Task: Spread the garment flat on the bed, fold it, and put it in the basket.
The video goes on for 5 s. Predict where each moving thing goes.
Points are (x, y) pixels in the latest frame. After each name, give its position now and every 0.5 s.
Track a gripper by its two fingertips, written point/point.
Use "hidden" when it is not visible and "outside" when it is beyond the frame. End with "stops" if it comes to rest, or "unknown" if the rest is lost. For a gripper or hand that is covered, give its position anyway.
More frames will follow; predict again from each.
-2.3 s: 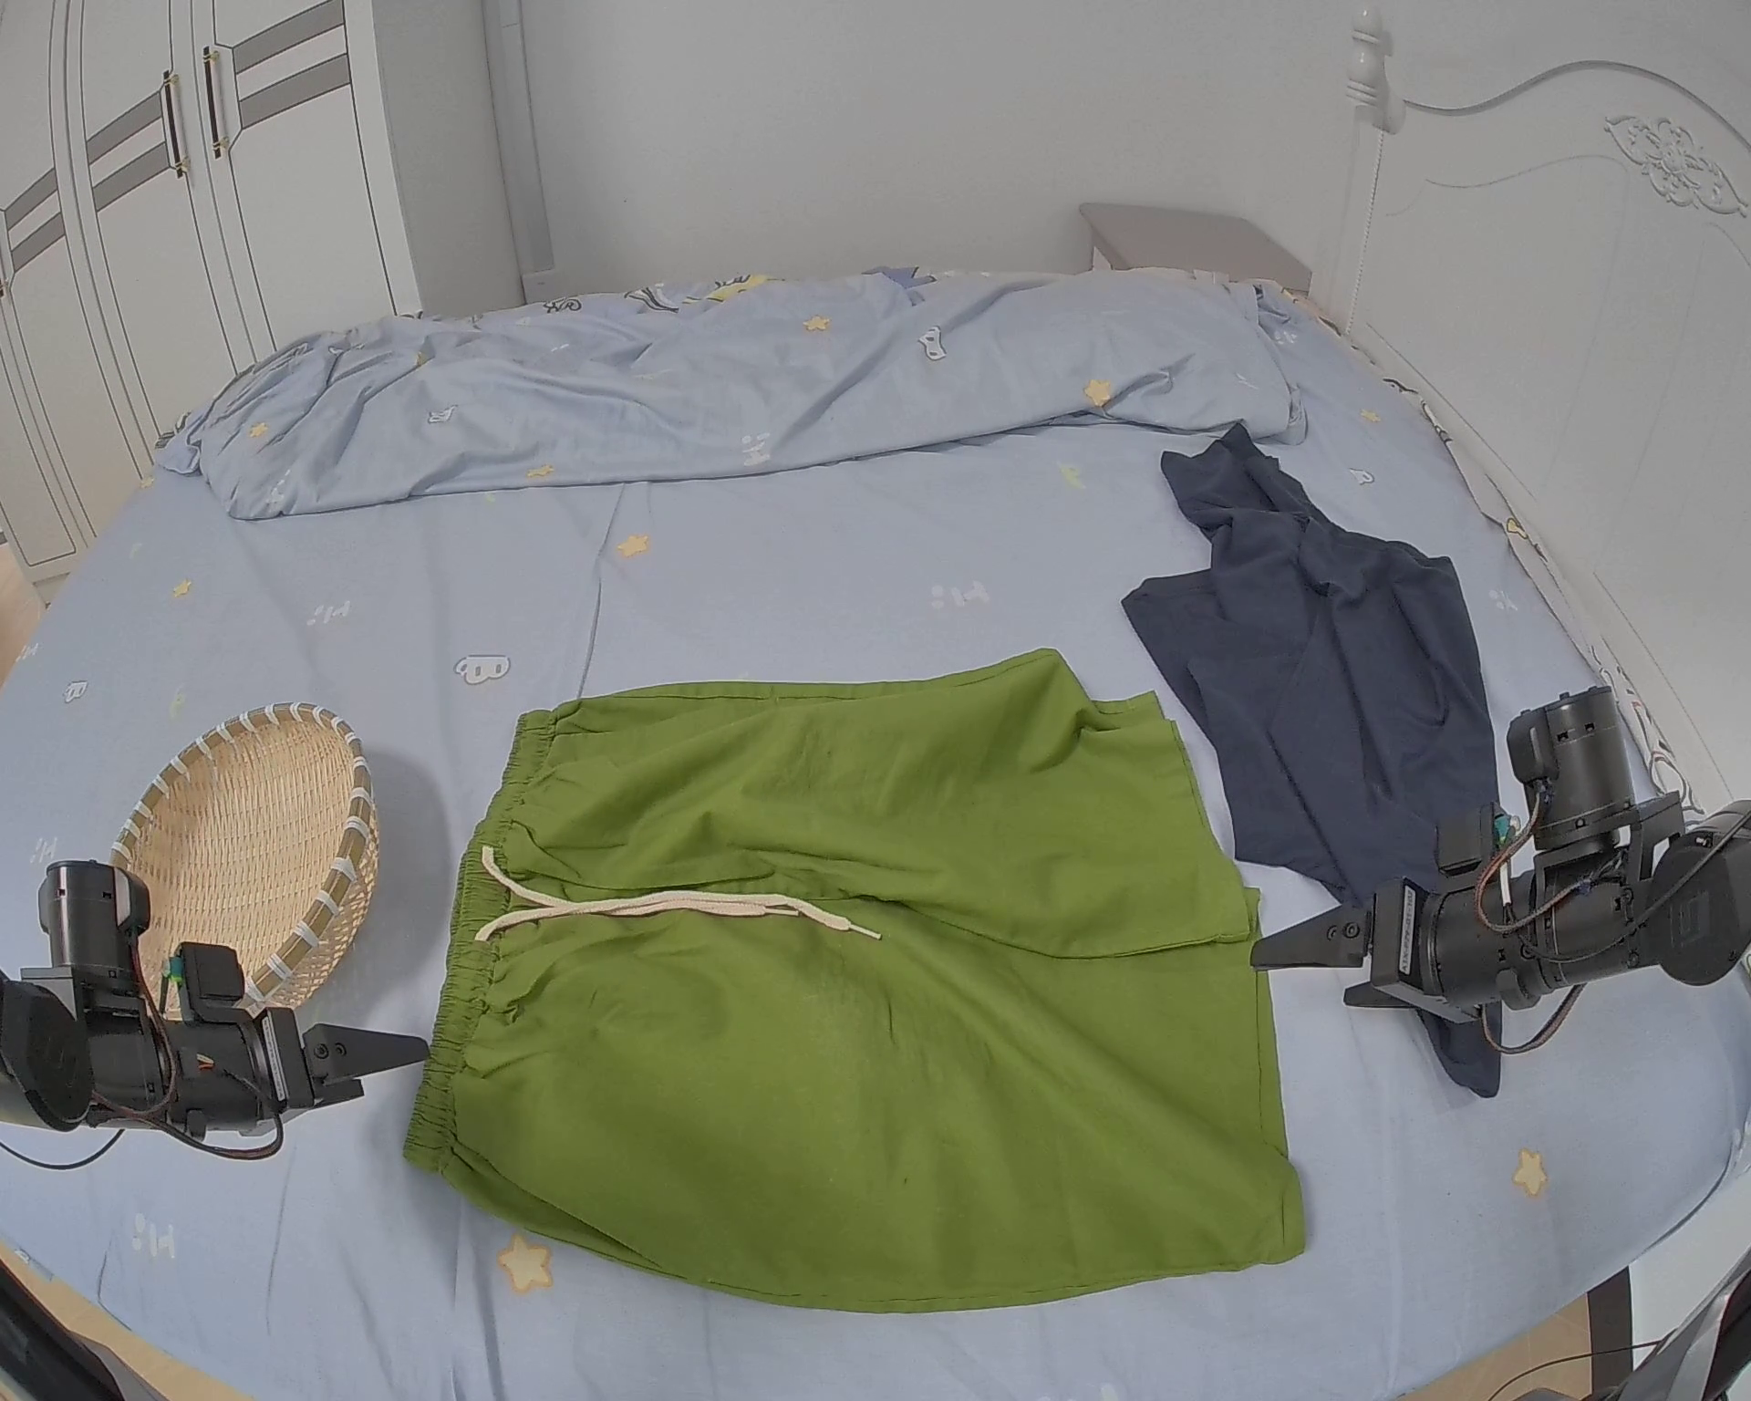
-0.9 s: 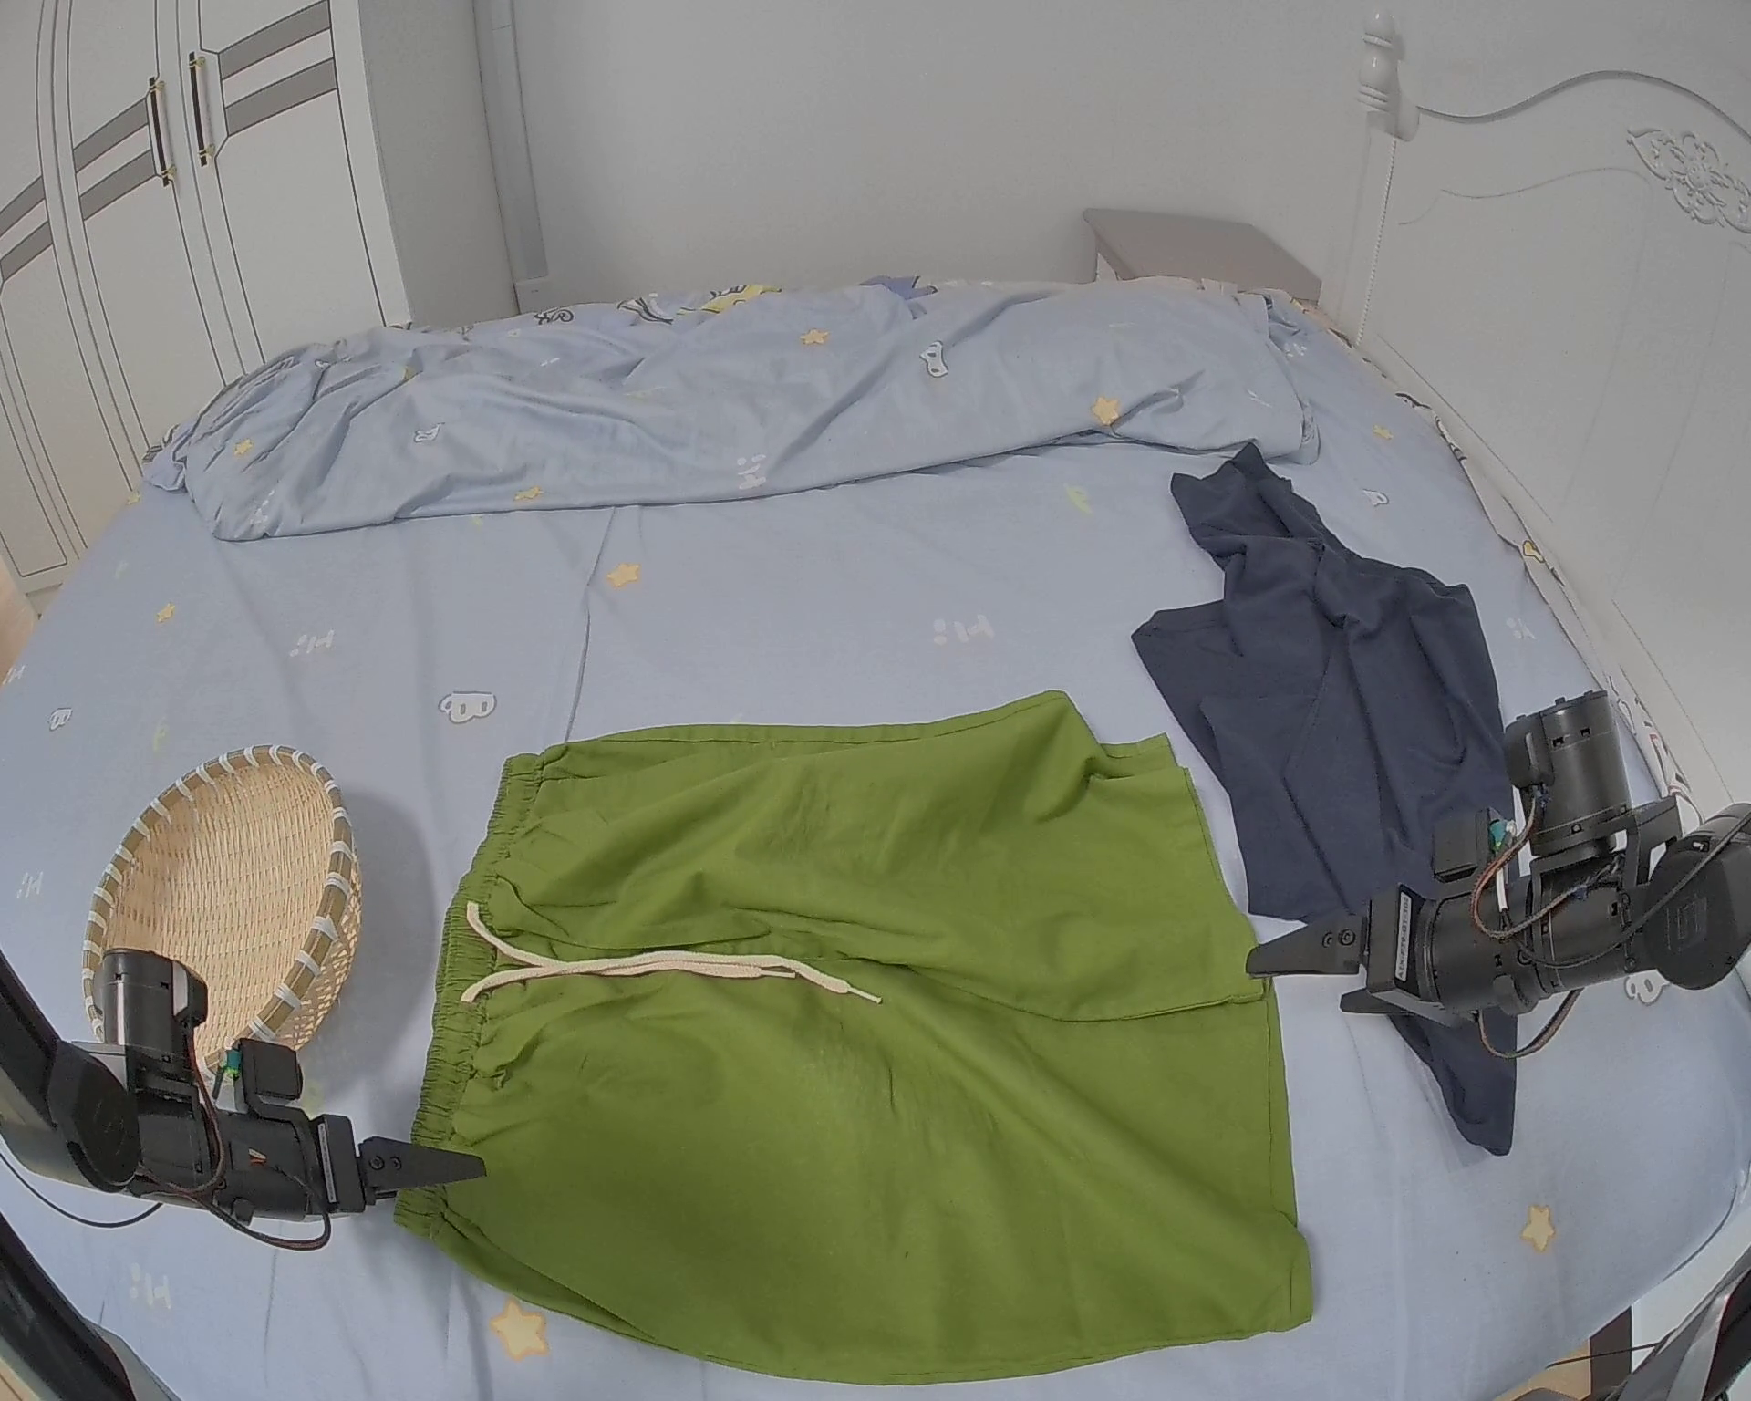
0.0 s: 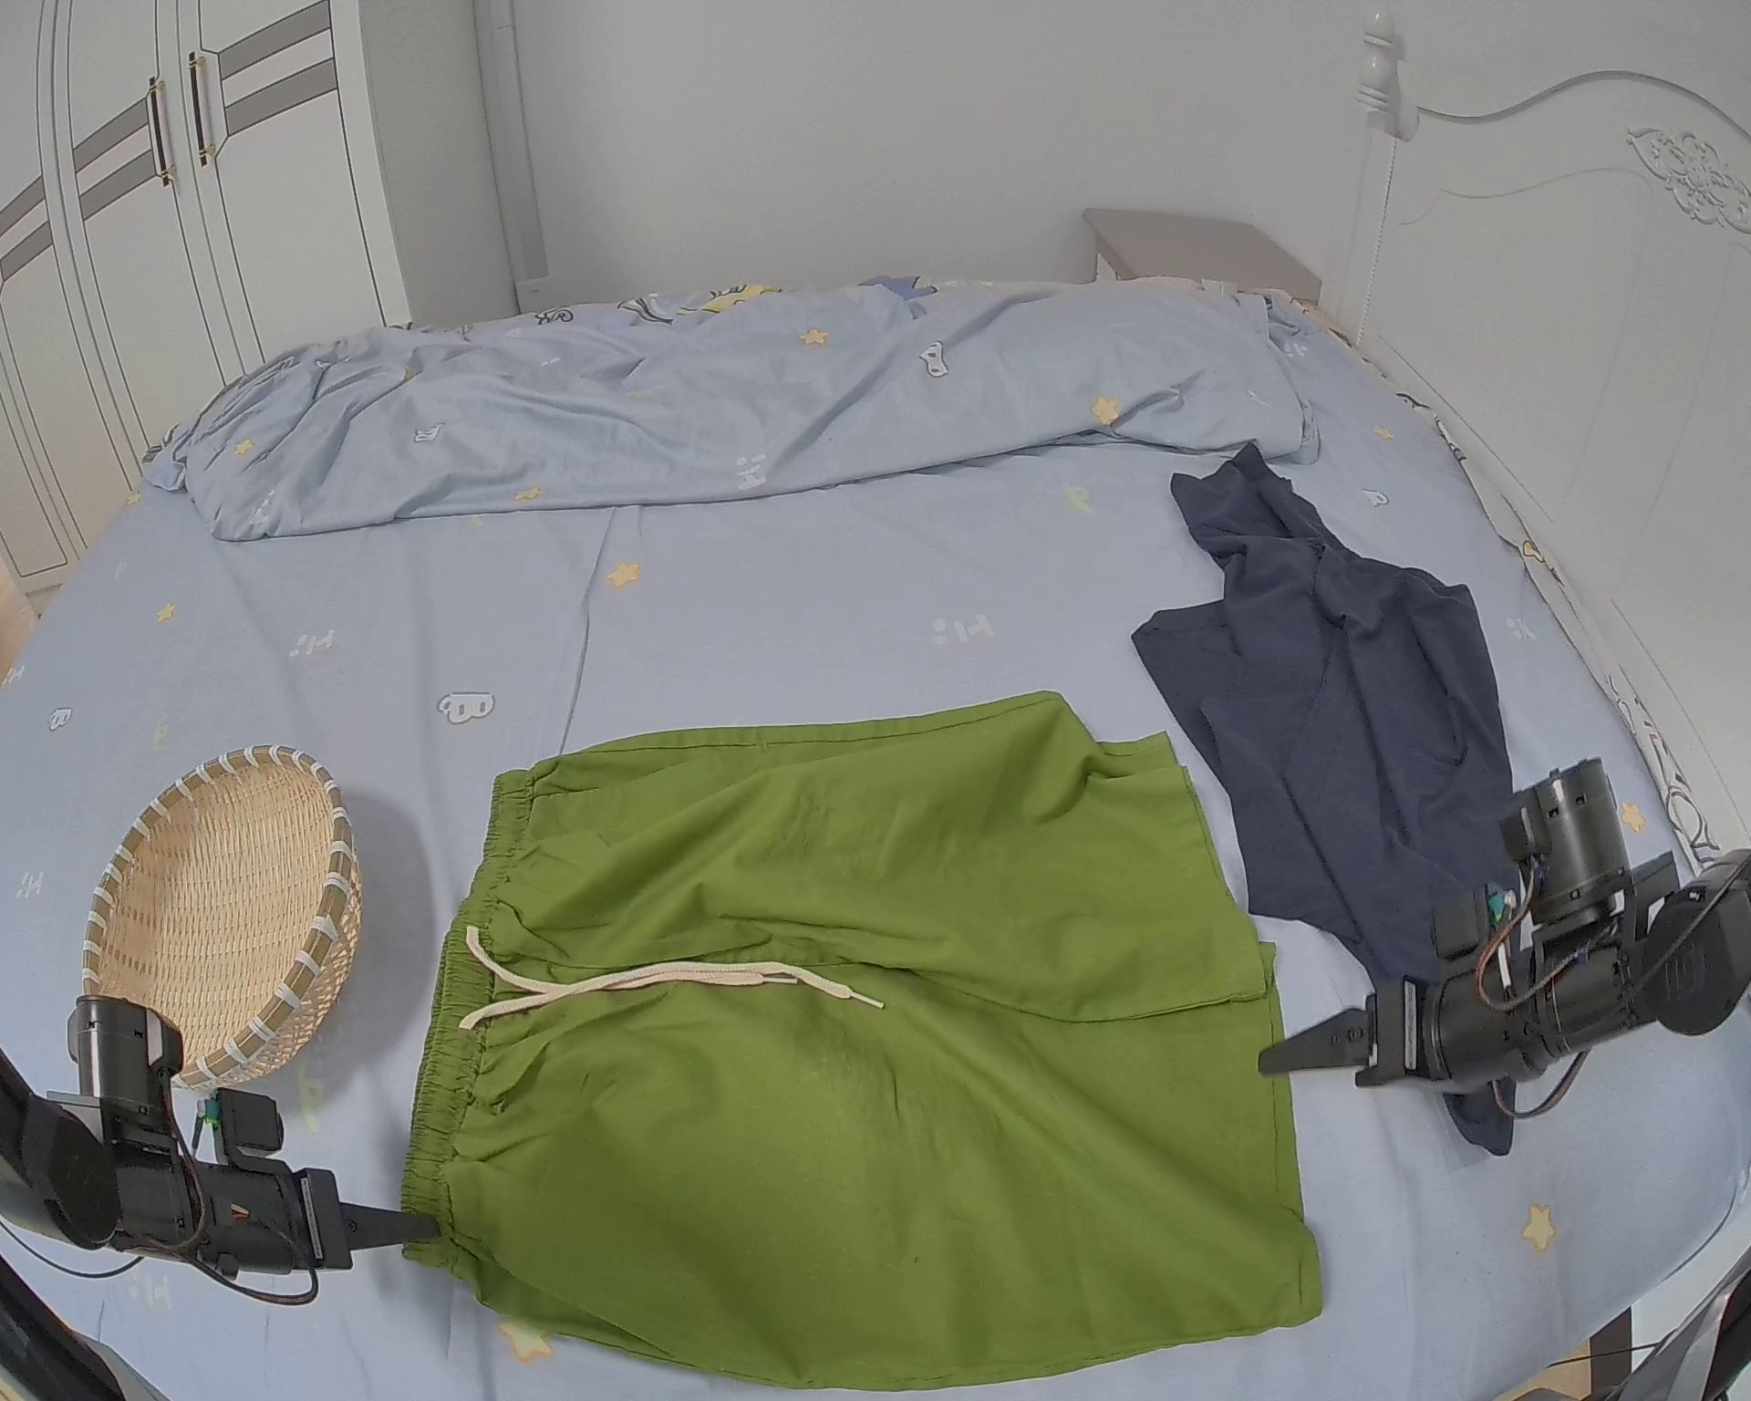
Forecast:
green drawstring shorts: (865, 1045) (862, 1054) (862, 1054) (862, 1054) (865, 1060) (872, 1077) stops
robot's left gripper: (428, 1225)/(434, 1224) (417, 1268)/(423, 1267) (412, 1264)/(418, 1263) (412, 1265)/(419, 1265) (408, 1263)/(414, 1263) (402, 1283)/(408, 1283) (399, 1302)/(406, 1302) (359, 1290)/(438, 1297) (308, 1209)/(387, 1213) (334, 1128)/(413, 1108) (307, 1189)/(387, 1172)
robot's right gripper: (1263, 1058)/(1358, 1072) (1272, 1243)/(1360, 1229) (1233, 1303)/(1322, 1273) (1255, 1315)/(1284, 1305) (1297, 1333)/(1304, 1330) (1352, 1385)/(1358, 1382) (1340, 1392)/(1346, 1389) outside/(1382, 1364) (1307, 1217)/(1389, 1190) (1331, 1070)/(1411, 1058) (1308, 1042)/(1391, 1037)

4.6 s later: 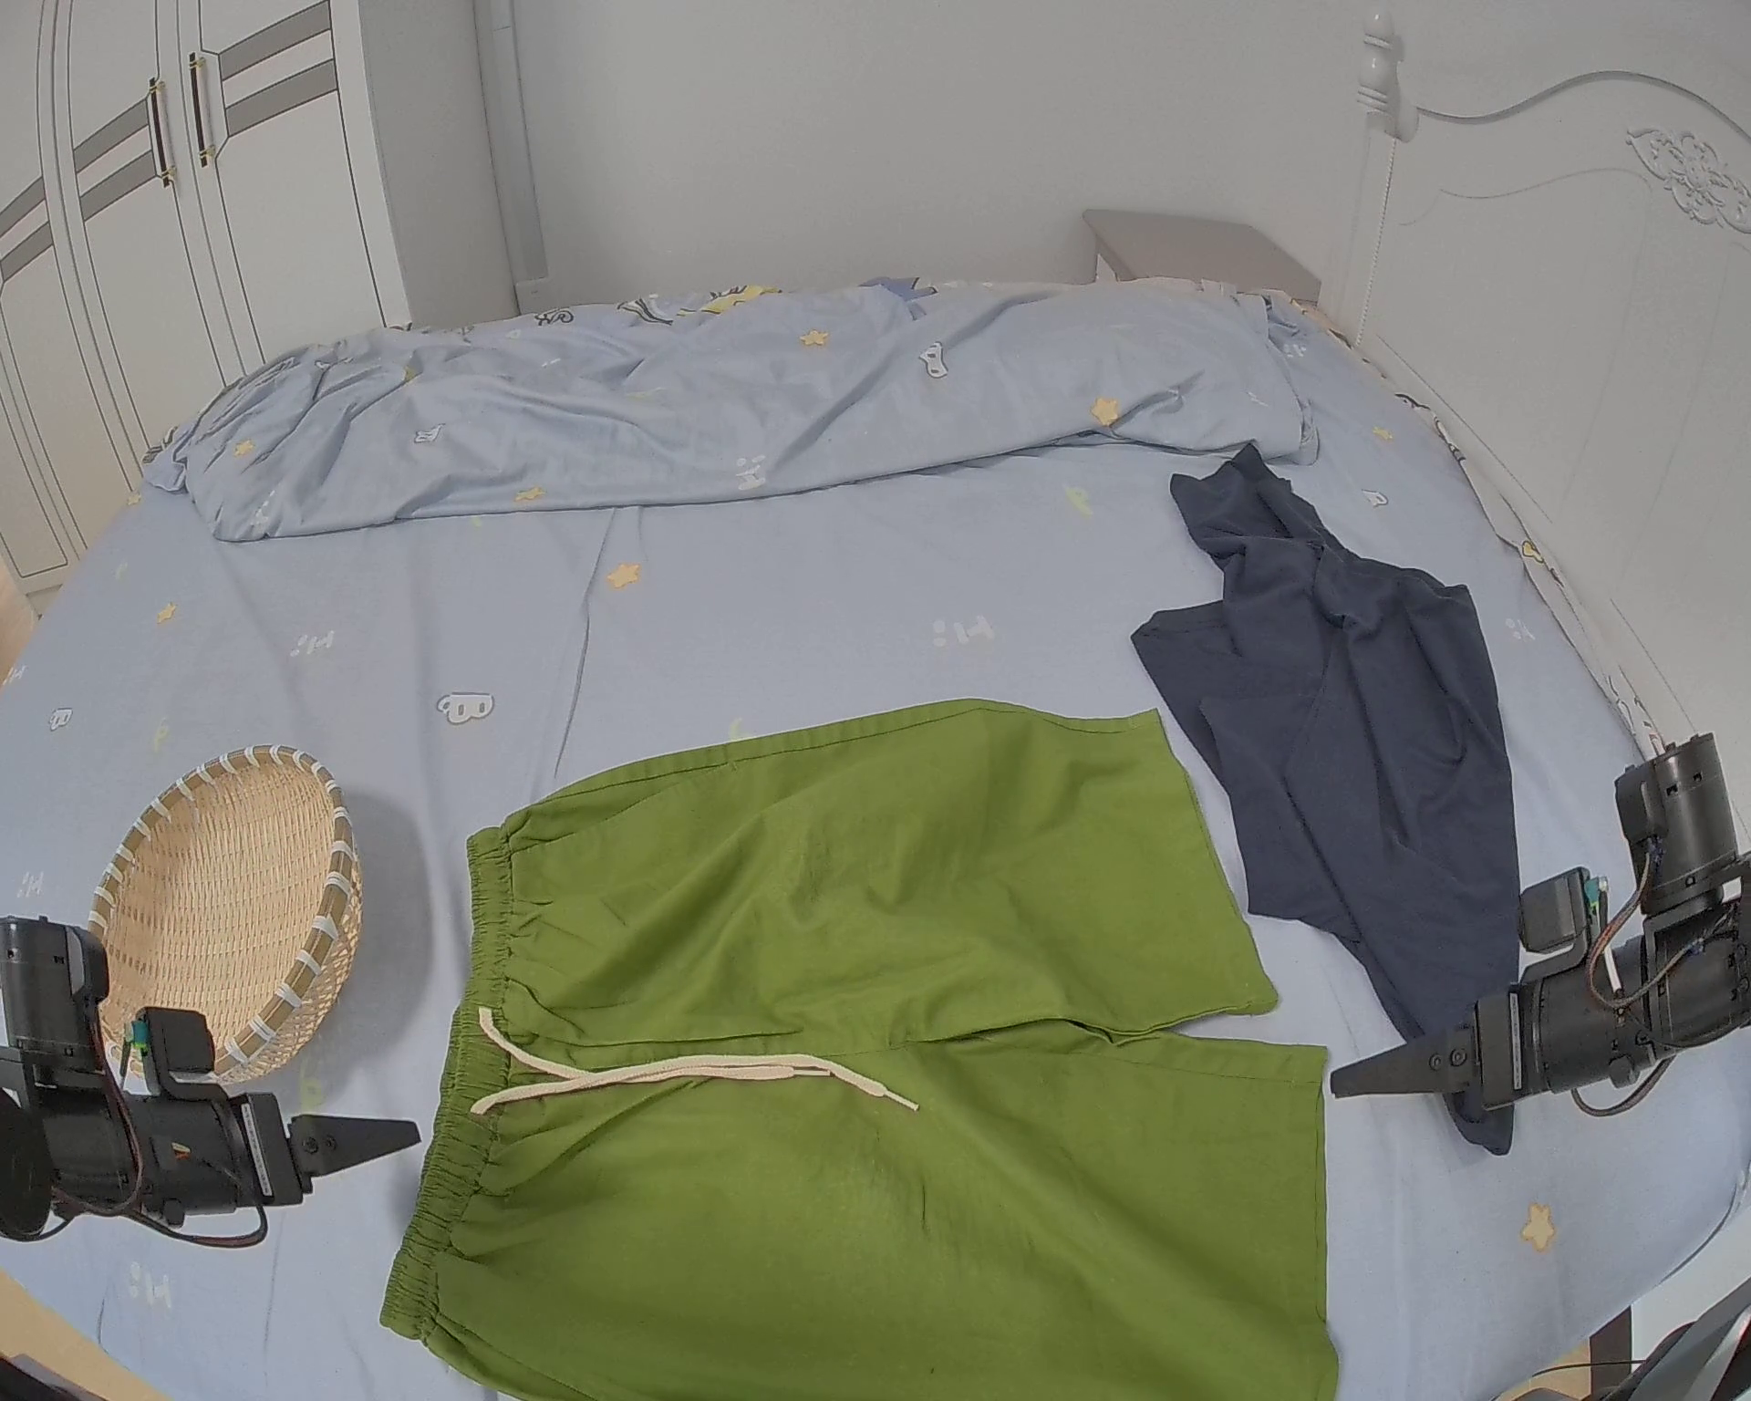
robot's left gripper: (332, 1141)/(414, 1130) (306, 1192)/(386, 1175) (307, 1198)/(387, 1180) (309, 1200)/(388, 1183) (313, 1207)/(393, 1189) (318, 1214)/(398, 1197) (328, 1236)/(414, 1238) (349, 1290)/(436, 1299) (397, 1297)/(477, 1305) (424, 1265)/(496, 1268) (448, 1276)/(455, 1276)
robot's right gripper: (1336, 1084)/(1417, 1071) (1287, 1000)/(1370, 1001) (1199, 936)/(1281, 951) (1178, 962)/(1257, 981) (1236, 973)/(1241, 975) (1286, 967)/(1291, 969) (1258, 958)/(1322, 976) (1292, 948)/(1367, 973) (1308, 943)/(1382, 963) stops

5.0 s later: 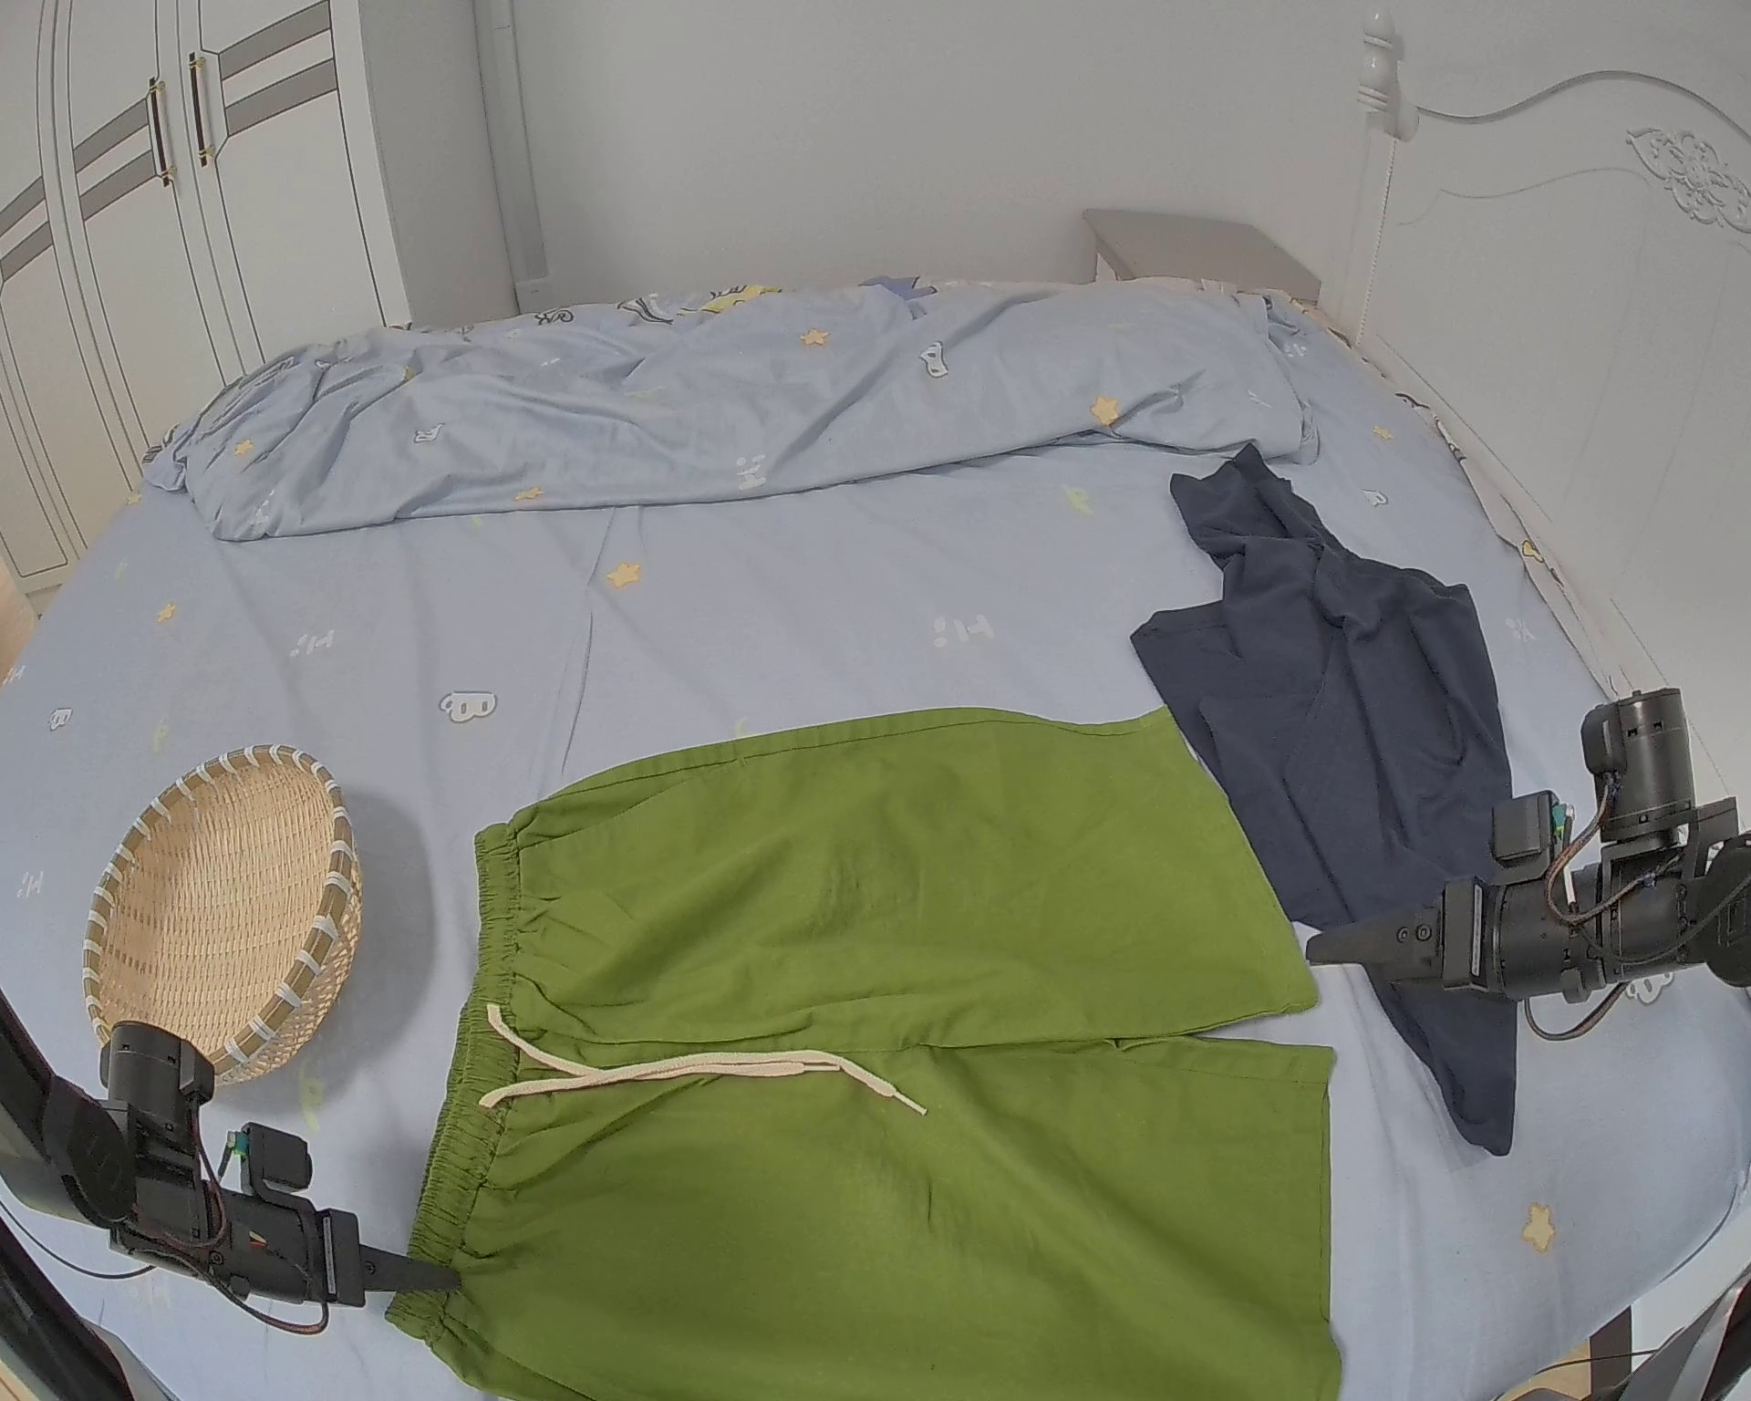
green drawstring shorts: (881, 1086) (867, 1092) (867, 1092) (867, 1092) (867, 1092) (868, 1093) (869, 1087) (865, 1016) (882, 896) (903, 873) (896, 870)
robot's left gripper: (448, 1276)/(455, 1276) (422, 1286)/(429, 1285) (423, 1286)/(430, 1285) (426, 1290)/(433, 1290) (428, 1293)/(436, 1292) (427, 1292)/(435, 1292) (415, 1286)/(423, 1286) (380, 1132)/(387, 1127) (395, 844)/(403, 835) (422, 941)/(431, 933) (398, 932)/(406, 924)
robot's right gripper: (1311, 952)/(1384, 971) (1270, 1226)/(1351, 1208) outside/(1344, 1384) outside outside outside outside (1295, 1196)/(1302, 1192) (1280, 780)/(1288, 781) (1269, 660)/(1277, 663) (1254, 651)/(1262, 654)

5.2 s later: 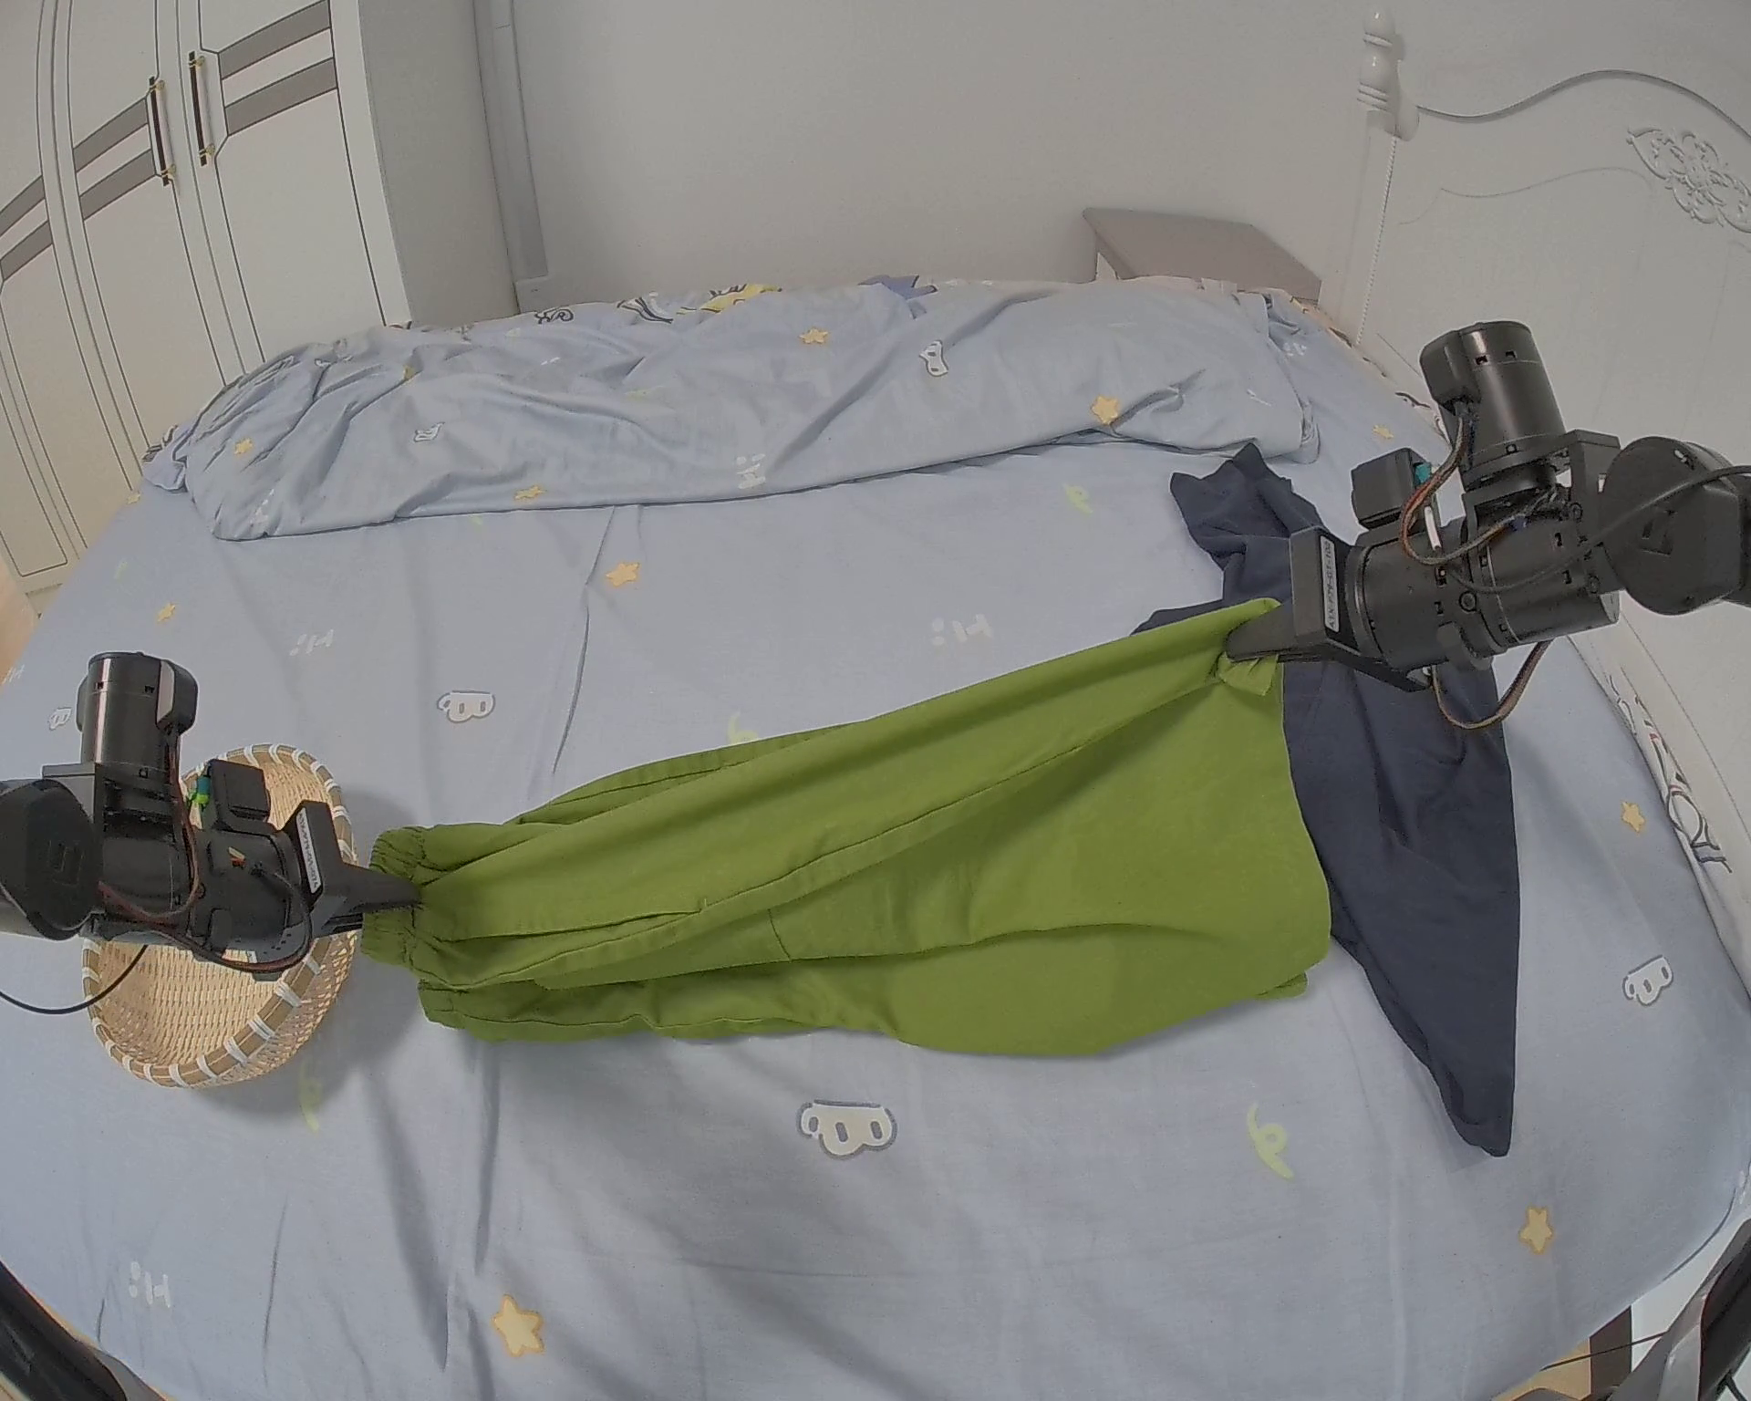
green drawstring shorts: (892, 862) (891, 884) (889, 887) (885, 888) (878, 892) (872, 890) (859, 884) stops
robot's left gripper: (404, 901)/(412, 893) (440, 919)/(448, 911) (443, 914)/(452, 907) (458, 905)/(480, 885) (453, 910)/(529, 823) (498, 828)/(570, 727) (456, 828)/(518, 730) (435, 780)/(500, 674) (590, 769)/(672, 672) (574, 732)/(638, 636) (549, 721)/(616, 618)
robot's right gripper: (1237, 647)/(1245, 650) (1240, 694)/(1248, 697) (1227, 721)/(1235, 723) (1176, 729)/(1257, 756) (1159, 751)/(1262, 784) (1165, 769)/(1267, 804) (1193, 771)/(1292, 806) stops

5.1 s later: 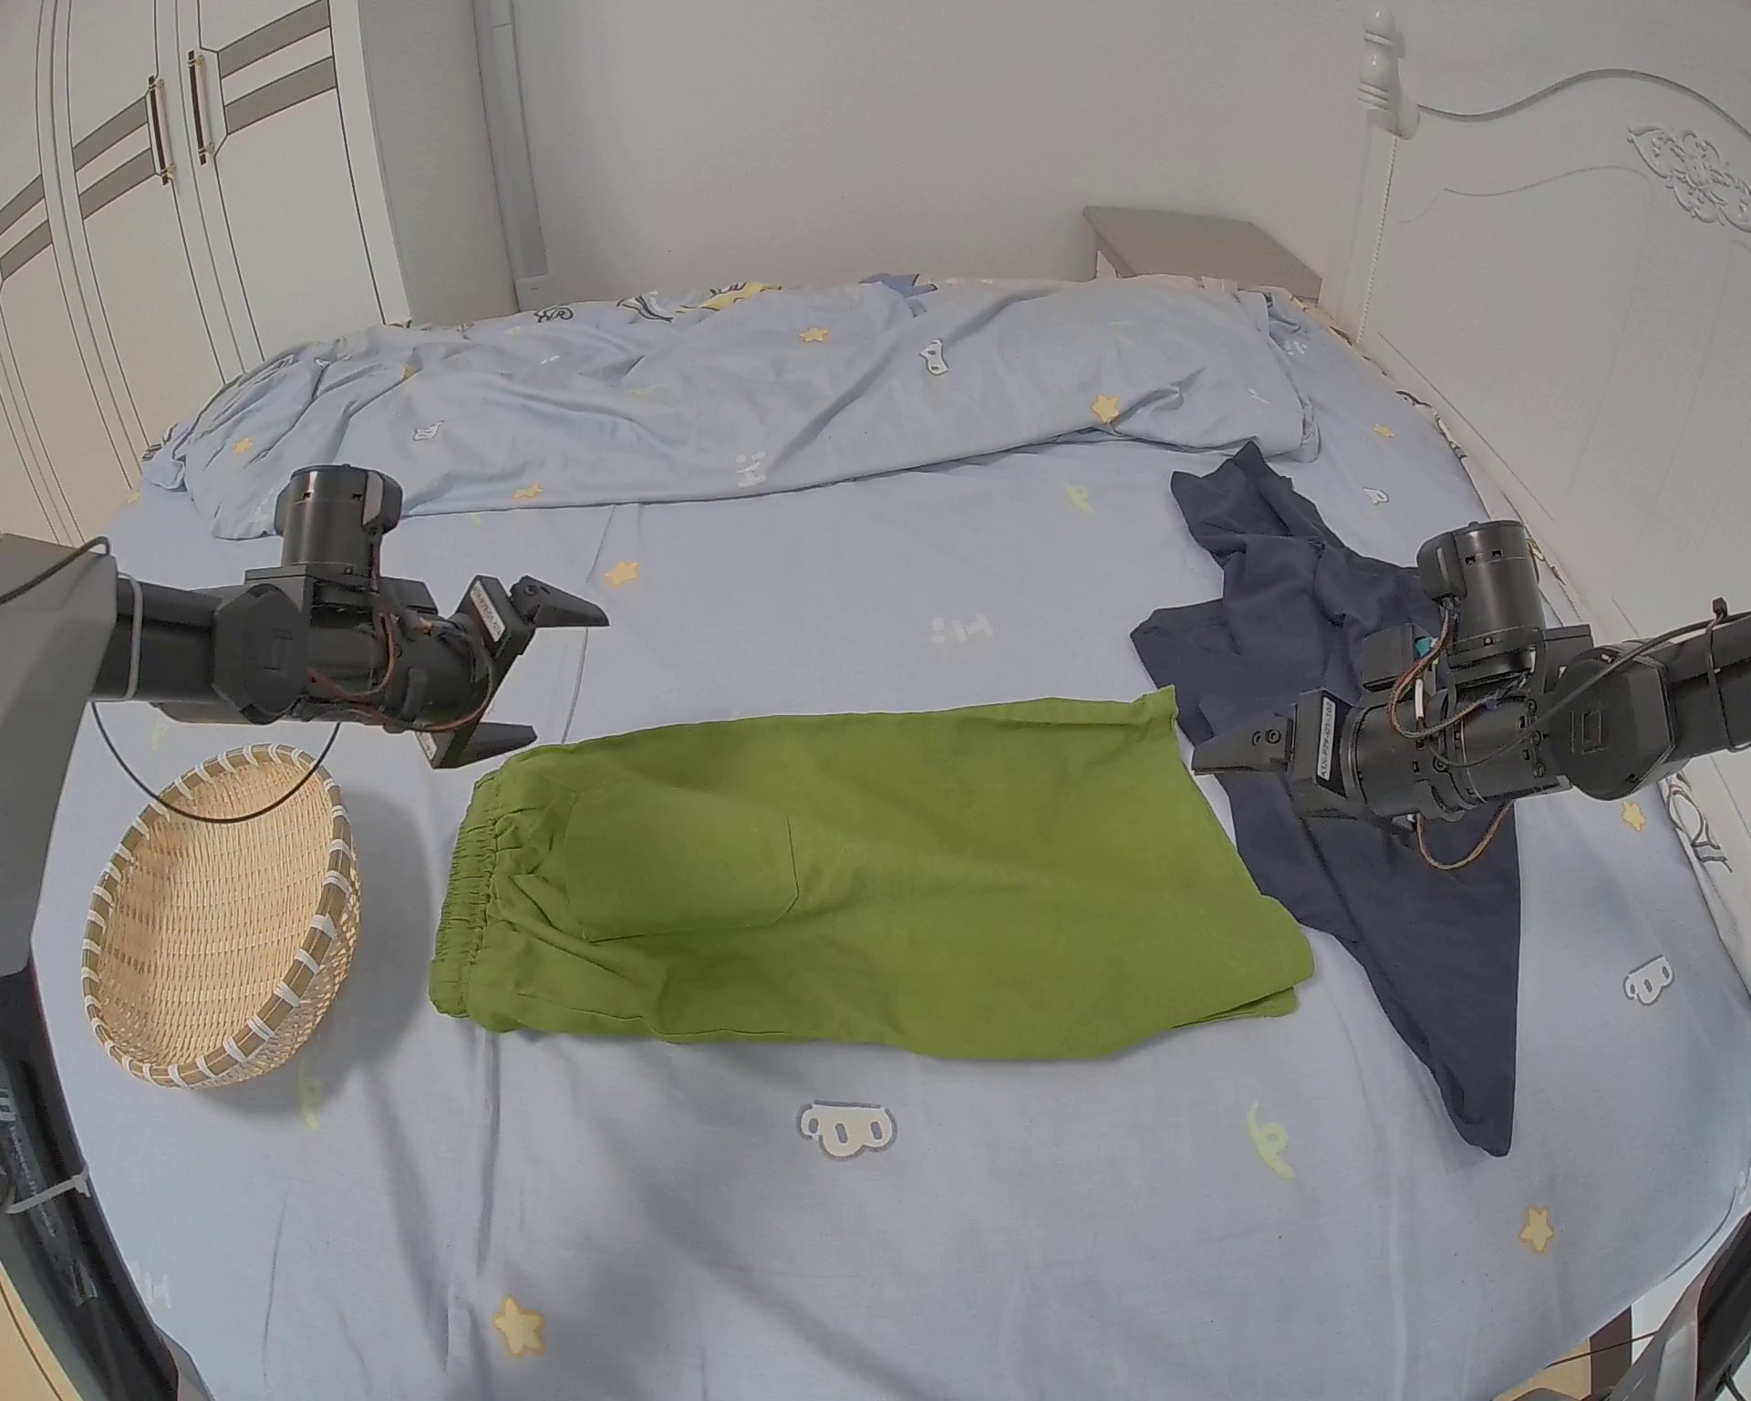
green drawstring shorts: (865, 878) (865, 883) (862, 893) (862, 893) (862, 892) (862, 892) (862, 892) (862, 892) (862, 892) (844, 891) (817, 889)
woven wicker basket: (222, 917) (222, 917) (224, 917) (218, 904) (211, 893) stops
robot's left gripper: (533, 727)/(602, 622) (488, 935)/(548, 836) (494, 1056)/(552, 967) (418, 997)/(441, 917) (427, 967)/(488, 917) (459, 959)/(521, 912) (450, 948)/(507, 900) (458, 961)/(516, 912) (491, 967)/(543, 925) (485, 949)/(493, 942) (438, 934)/(447, 925)

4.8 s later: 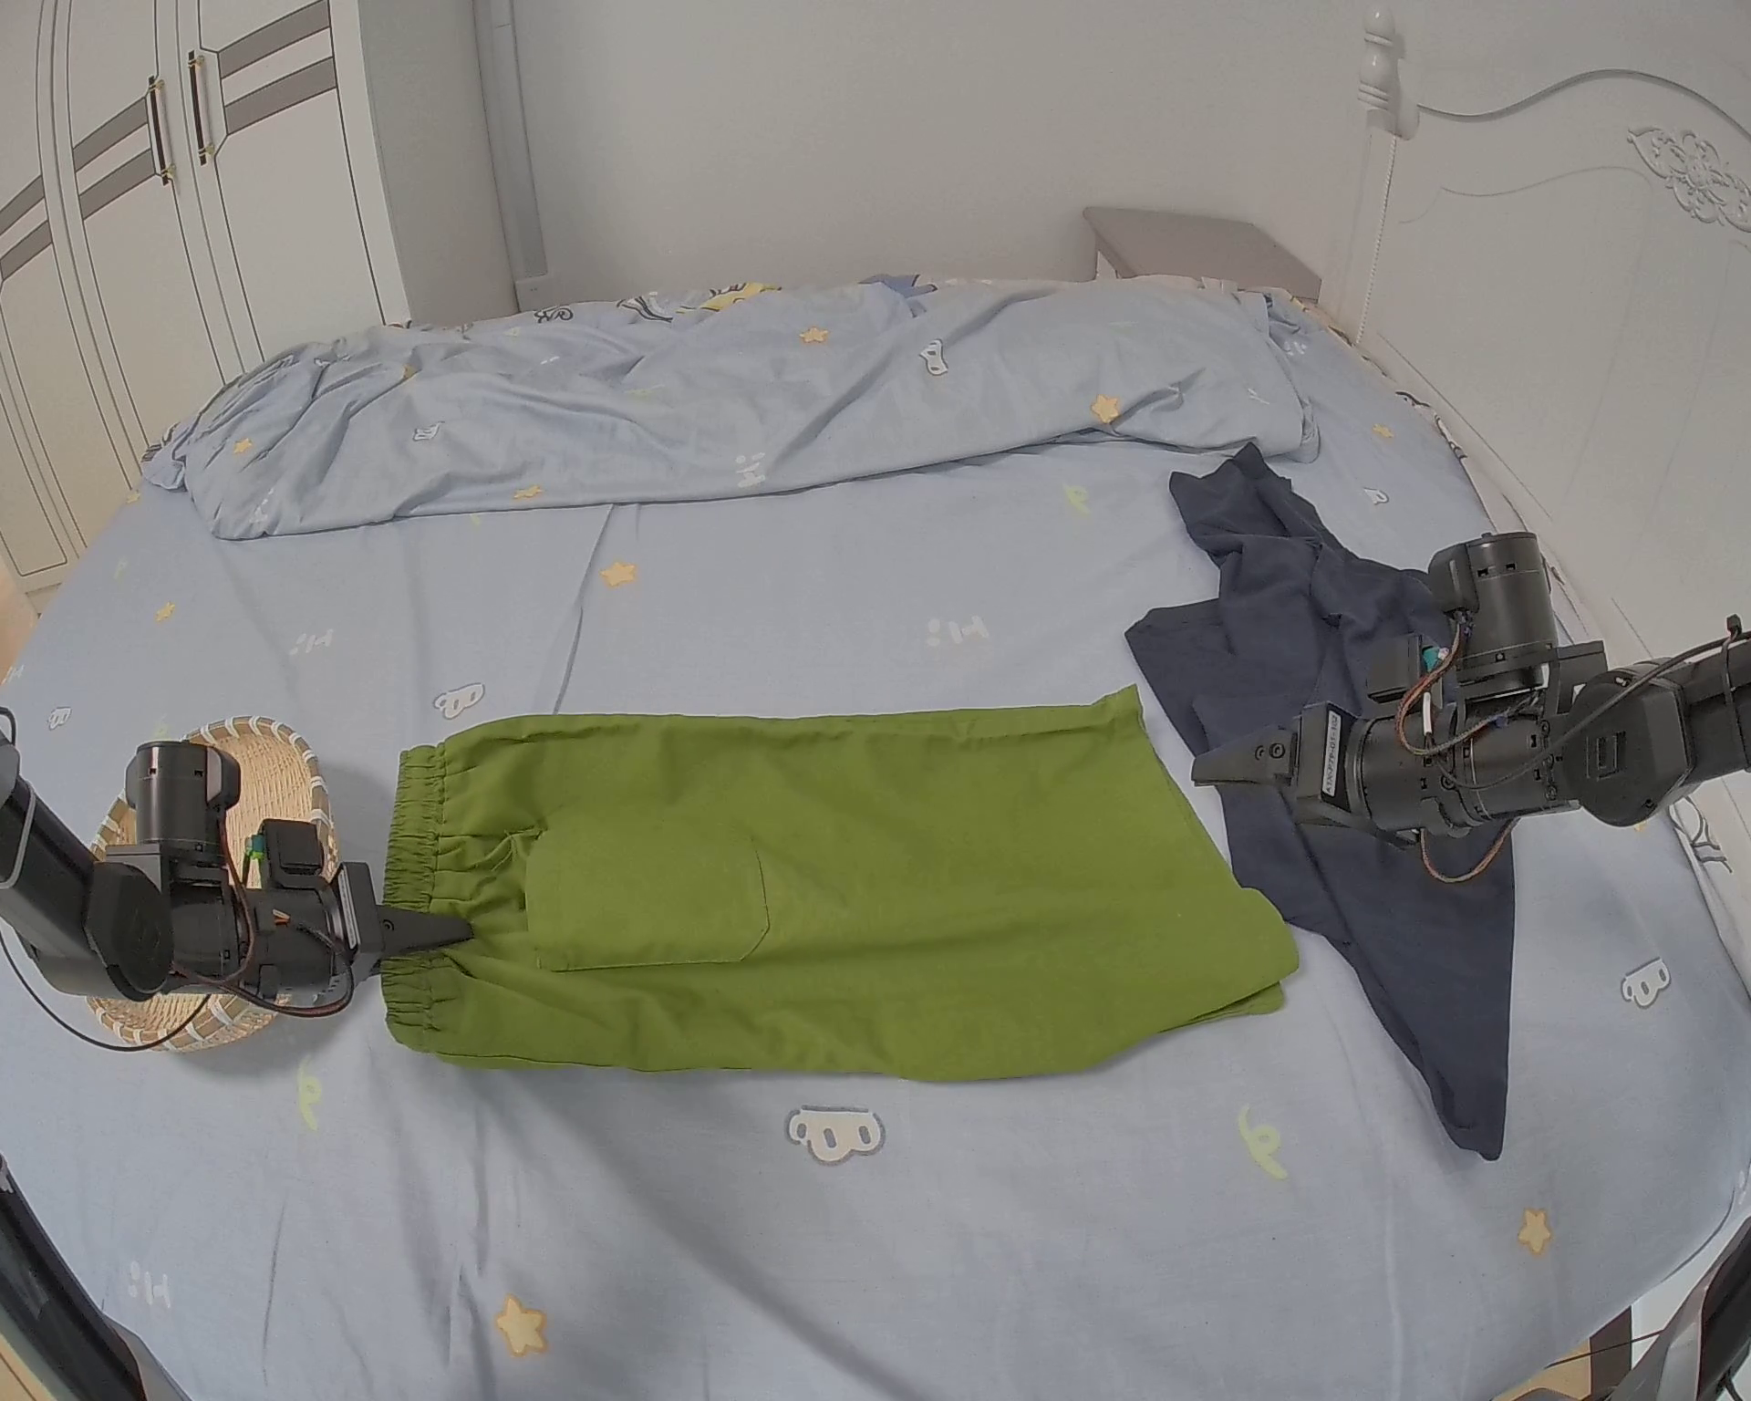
green drawstring shorts: (826, 889) (803, 887) (793, 890) (793, 894) (791, 895) (793, 919) (787, 1012) (767, 1051) (748, 1090) (699, 1101) (725, 1103)
robot's left gripper: (457, 937)/(466, 929) (413, 897)/(421, 887) (411, 899)/(419, 890) (411, 901)/(419, 892) (412, 902)/(421, 893) (410, 925)/(419, 916) (380, 999)/(389, 992) (362, 1062)/(372, 1058) (338, 1044)/(348, 1041) (240, 1029)/(255, 1031) (385, 1006)/(405, 1010)
robot's right gripper: (1197, 773)/(1296, 811) (1199, 781)/(1296, 819) (1182, 849)/(1262, 900) (1149, 930)/(1232, 977) (1182, 969)/(1190, 973) (1209, 966)/(1217, 971) (1240, 1158)/(1249, 1160) (1245, 1254)/(1253, 1254) (1207, 1234)/(1293, 1235) (1262, 1026)/(1349, 1036) (1284, 1008)/(1369, 1023)

